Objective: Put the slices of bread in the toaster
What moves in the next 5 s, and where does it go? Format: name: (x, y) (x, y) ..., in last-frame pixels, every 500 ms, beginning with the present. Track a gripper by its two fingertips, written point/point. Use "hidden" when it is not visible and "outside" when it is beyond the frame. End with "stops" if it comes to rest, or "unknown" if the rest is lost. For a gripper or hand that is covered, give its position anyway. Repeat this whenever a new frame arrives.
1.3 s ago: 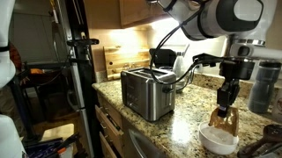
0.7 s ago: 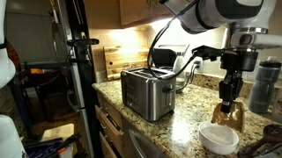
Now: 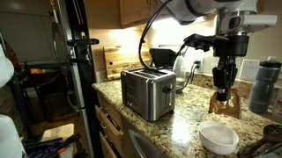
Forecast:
slice of brown bread: (225, 104) (215, 95) (202, 87) (189, 79) (180, 72) (175, 66) (172, 61) (168, 57) (162, 58) (159, 59) (159, 60)
gripper: (222, 101)/(223, 100) (212, 93)/(213, 93) (197, 86)/(199, 86) (186, 78)/(188, 77) (176, 70)/(178, 70) (172, 65)/(173, 65) (170, 60)/(172, 59) (165, 56)/(166, 56) (159, 57)/(161, 56) (156, 57)/(157, 57) (157, 60)/(158, 59)

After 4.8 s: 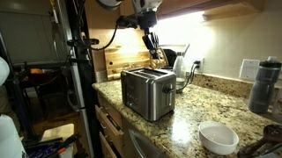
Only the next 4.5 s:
slice of brown bread: (159, 59) (159, 61) (158, 60) (157, 61) (155, 63) (156, 67) stops
gripper: (156, 58)/(157, 58) (158, 60)/(158, 60) (157, 58)/(157, 57) (154, 60)/(155, 59) (153, 61)/(154, 61) (154, 66)/(155, 65) stops

